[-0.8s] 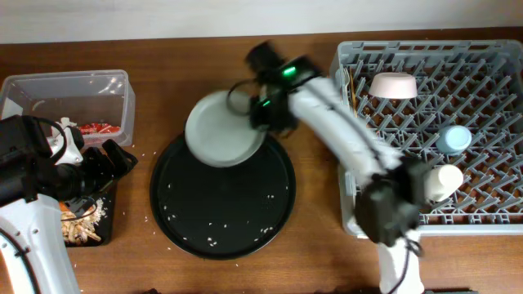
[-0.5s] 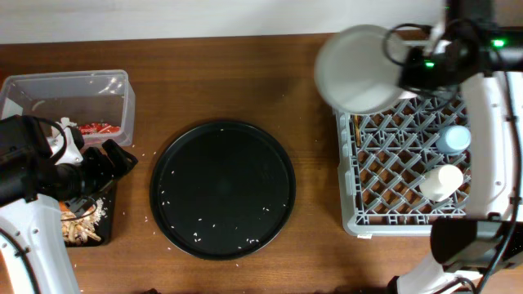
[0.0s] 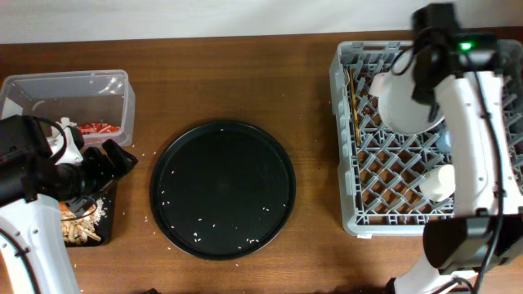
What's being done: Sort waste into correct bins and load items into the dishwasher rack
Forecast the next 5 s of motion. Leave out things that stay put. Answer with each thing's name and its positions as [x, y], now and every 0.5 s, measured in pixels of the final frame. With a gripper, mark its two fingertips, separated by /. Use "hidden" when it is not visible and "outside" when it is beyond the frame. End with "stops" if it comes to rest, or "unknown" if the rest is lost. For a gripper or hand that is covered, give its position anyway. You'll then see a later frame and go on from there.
grey round plate: [411, 96] [398, 118] [391, 131] stops
robot's left gripper: [103, 191]/[135, 159] [103, 191]/[135, 159] [103, 191]/[135, 159] [103, 191]/[135, 159] [103, 191]/[135, 159] [103, 191]/[135, 160] [103, 191]/[135, 160] [103, 191]/[135, 160] [103, 191]/[135, 160] [119, 164]/[163, 159] [141, 181]/[185, 184]
robot's right gripper: [454, 98]/[455, 98] [423, 114]/[423, 114] [373, 120]/[414, 123] [373, 170]/[421, 184] [358, 172]/[402, 191] [362, 181]/[402, 177] [355, 179]/[399, 167] [379, 175]/[422, 179] stops

